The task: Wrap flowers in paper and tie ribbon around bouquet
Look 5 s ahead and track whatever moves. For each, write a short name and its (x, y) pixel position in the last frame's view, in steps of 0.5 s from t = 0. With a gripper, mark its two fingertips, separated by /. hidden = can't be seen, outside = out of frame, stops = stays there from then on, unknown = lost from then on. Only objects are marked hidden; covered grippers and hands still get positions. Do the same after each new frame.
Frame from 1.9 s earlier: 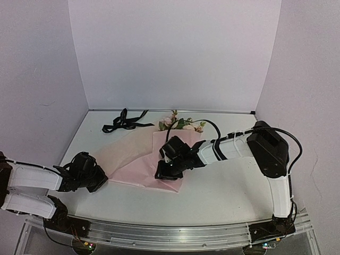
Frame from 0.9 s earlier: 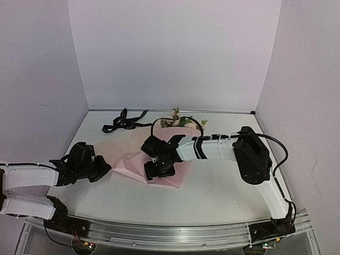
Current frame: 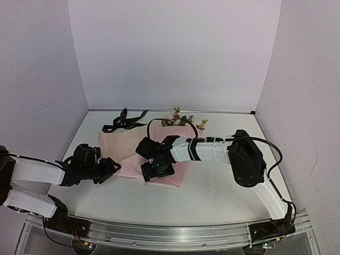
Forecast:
left gripper: (118, 170)/(121, 166) (114, 178)/(122, 165) (124, 179)/(128, 169) (124, 172)/(124, 170) (126, 166)/(126, 165) (130, 163)/(130, 162) (133, 172)/(136, 168) (131, 172)/(133, 169) (127, 170)/(128, 167) (124, 168)/(123, 166) (136, 159)/(135, 157)

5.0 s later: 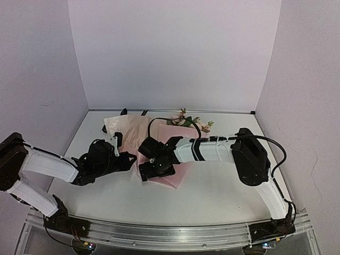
pink wrapping paper: (157, 147) (165, 148) (160, 149) (159, 150) (167, 151) (174, 153) (174, 153) stops
left gripper: (137, 158)/(136, 157) (140, 160)/(140, 158) (139, 161)/(138, 160) (138, 163)/(137, 162) (147, 165)/(146, 163) (155, 168)/(155, 166) (160, 171)/(160, 169) (168, 176)/(169, 174) (171, 183)/(172, 181) (172, 185)/(173, 183) (172, 186)/(174, 184)
right gripper: (143, 181)/(169, 175) (143, 181)/(170, 175) (154, 183)/(180, 178) (159, 172)/(182, 173) (158, 168)/(176, 171) (160, 168)/(175, 172) (170, 164)/(188, 172) (182, 150)/(206, 168) (184, 143)/(208, 163) (188, 148)/(205, 162) (192, 155)/(201, 160)

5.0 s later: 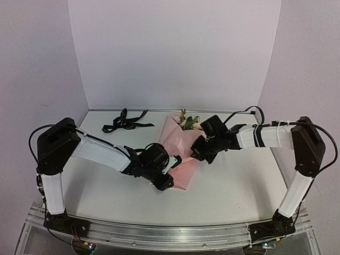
left gripper: (172, 186)/(174, 184) (172, 183)/(174, 180) (161, 163)/(162, 161) (165, 175)/(166, 173) (164, 179)/(165, 177) (165, 181)/(166, 180) (165, 184)/(167, 182) (166, 186)/(167, 183) (165, 186)/(166, 184) stops
right gripper: (192, 155)/(201, 160) (191, 155)/(202, 160) (195, 160)/(208, 166) (197, 148)/(209, 152) (199, 142)/(210, 147) (194, 153)/(206, 157) (188, 163)/(201, 167) (185, 172)/(198, 176) (189, 178)/(202, 180) (191, 180)/(208, 182) (184, 182)/(201, 185)

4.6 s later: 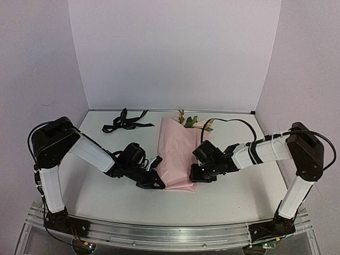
left gripper: (164, 188)/(166, 186) (165, 188)/(166, 187) (165, 188)/(166, 187) (165, 189)/(167, 187) (166, 189)/(167, 187) (167, 183)/(168, 181) (167, 171)/(169, 168) (164, 166)/(165, 163) (161, 156)/(163, 152) (164, 153)/(166, 150) (169, 163)/(172, 160)
right gripper: (191, 181)/(208, 182) (182, 183)/(199, 186) (174, 185)/(189, 189) (176, 186)/(190, 191) (187, 187)/(201, 192) (191, 187)/(205, 192) (191, 187)/(205, 192) (190, 187)/(204, 192) (189, 186)/(202, 191) (189, 186)/(203, 191) (193, 186)/(207, 190)

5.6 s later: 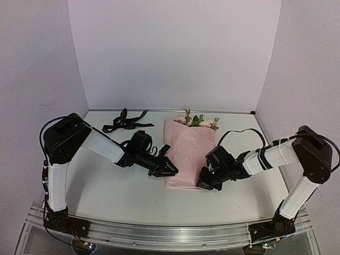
pink wrapping paper: (189, 155) (191, 155) (194, 155) (195, 155) (195, 155) (196, 155) (195, 153) (194, 151) (193, 149) (184, 154) (188, 157)
bunch of pink flowers: (195, 131) (199, 131) (203, 131) (204, 131) (206, 131) (207, 131) (206, 130) (204, 129) (203, 128) (199, 132) (198, 133)
left gripper: (176, 175)/(178, 172) (173, 168)/(176, 163) (171, 160)/(173, 155) (171, 148)/(173, 142) (171, 135)/(174, 129) (171, 123)/(174, 116) (162, 124)/(166, 118) (155, 129)/(160, 123) (147, 134)/(153, 128) (135, 133)/(141, 127) (123, 129)/(129, 124)
right gripper: (197, 185)/(210, 190) (198, 185)/(211, 189) (199, 185)/(212, 189) (199, 185)/(212, 189) (199, 185)/(212, 189) (199, 185)/(212, 189) (202, 177)/(215, 181) (205, 166)/(218, 171) (208, 156)/(222, 161) (199, 163)/(211, 164) (205, 165)/(217, 164)

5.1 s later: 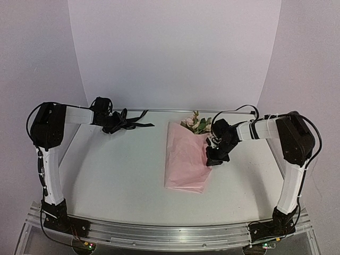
black ribbon: (126, 123) (126, 123) (125, 123) (125, 127) (130, 138) (142, 153) (153, 169) (154, 170) (166, 170) (176, 167) (177, 166)
left gripper: (120, 129)/(127, 123) (117, 123)/(123, 118) (118, 122)/(122, 119) (122, 122)/(123, 120) (131, 122)/(132, 120) (142, 125)/(142, 123) (153, 127)/(153, 125) (155, 127)/(155, 125) (146, 130)/(147, 128) (136, 166)/(144, 163) (148, 180)/(155, 179)
right gripper: (207, 165)/(219, 164) (205, 160)/(221, 161) (210, 149)/(227, 152) (208, 143)/(226, 147) (194, 141)/(211, 145) (176, 135)/(190, 142) (158, 129)/(169, 139) (159, 128)/(162, 132) (197, 131)/(199, 133) (222, 128)/(223, 131) (223, 125)/(224, 127)

